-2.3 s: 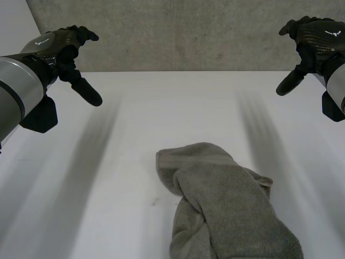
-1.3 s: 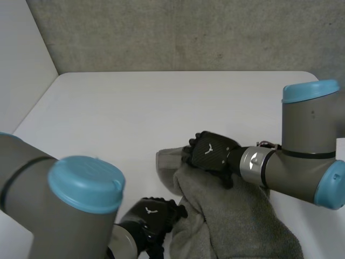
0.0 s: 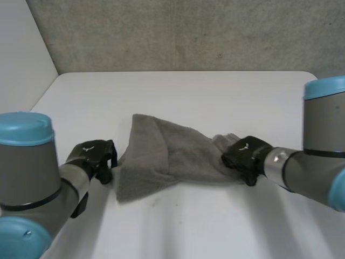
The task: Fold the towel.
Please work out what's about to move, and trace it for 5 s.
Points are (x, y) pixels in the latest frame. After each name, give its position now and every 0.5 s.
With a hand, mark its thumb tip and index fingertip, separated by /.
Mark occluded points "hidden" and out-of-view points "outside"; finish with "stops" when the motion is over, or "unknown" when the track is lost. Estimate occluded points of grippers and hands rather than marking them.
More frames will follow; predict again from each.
gray towel: (175, 156) (185, 175) (192, 183) (187, 150) (182, 117) (188, 133) (191, 141) (191, 142) (190, 141) (189, 140) (187, 138)
left hand: (107, 180)/(114, 166) (123, 166)/(133, 142) (134, 153)/(145, 122) (121, 145)/(129, 125) (109, 137)/(113, 128) (102, 164)/(106, 147) (99, 167)/(106, 153) (96, 168)/(104, 156) (94, 170)/(101, 160) (86, 163)/(92, 154) (76, 155)/(82, 147)
right hand: (250, 184)/(225, 163) (262, 168)/(240, 136) (270, 153)/(250, 114) (260, 142)/(242, 113) (251, 132)/(234, 112) (257, 174)/(236, 152) (260, 190)/(238, 167) (265, 189)/(243, 166) (271, 186)/(250, 164) (277, 178)/(259, 156) (283, 169)/(269, 147)

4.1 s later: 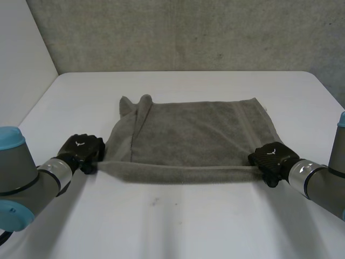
gray towel: (190, 141) (189, 140) (187, 138) (186, 137) (187, 138) (187, 139) (184, 130) (179, 118) (174, 105) (179, 72) (176, 83)
left hand: (93, 170)/(100, 161) (84, 162)/(90, 153) (74, 153)/(81, 145) (71, 150)/(77, 143) (72, 151)/(78, 144) (73, 152)/(79, 145) (58, 125)/(64, 116) (37, 84)/(42, 73) (15, 43)/(21, 30) outside (86, 103)/(92, 97)
right hand: (272, 185)/(251, 163) (278, 176)/(261, 154) (285, 168)/(271, 145) (284, 163)/(272, 141) (278, 160)/(266, 140) (272, 158)/(259, 140) outside outside outside outside (275, 111)/(259, 92)

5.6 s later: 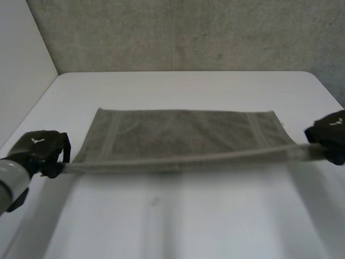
gray towel: (189, 142) (196, 150) (195, 144) (195, 144) (195, 145) (195, 145) (195, 145) (229, 149) (198, 145) (193, 149) (194, 149)
left hand: (59, 170)/(66, 163) (88, 131)/(96, 125) (105, 122)/(114, 103) (103, 128)/(109, 81) (105, 138)/(109, 84) (106, 143)/(109, 88) (107, 144)/(109, 89) (107, 144)/(109, 89) (107, 144)/(110, 90) (108, 145)/(111, 90) (112, 149)/(116, 94)
right hand: (335, 162)/(309, 140) (318, 140)/(301, 124) (303, 141)/(289, 113) (303, 144)/(288, 103) (305, 161)/(291, 141) (337, 166)/(328, 146) (315, 175)/(304, 153) outside (170, 128)/(151, 107) (189, 150)/(162, 117) (257, 164)/(240, 140)

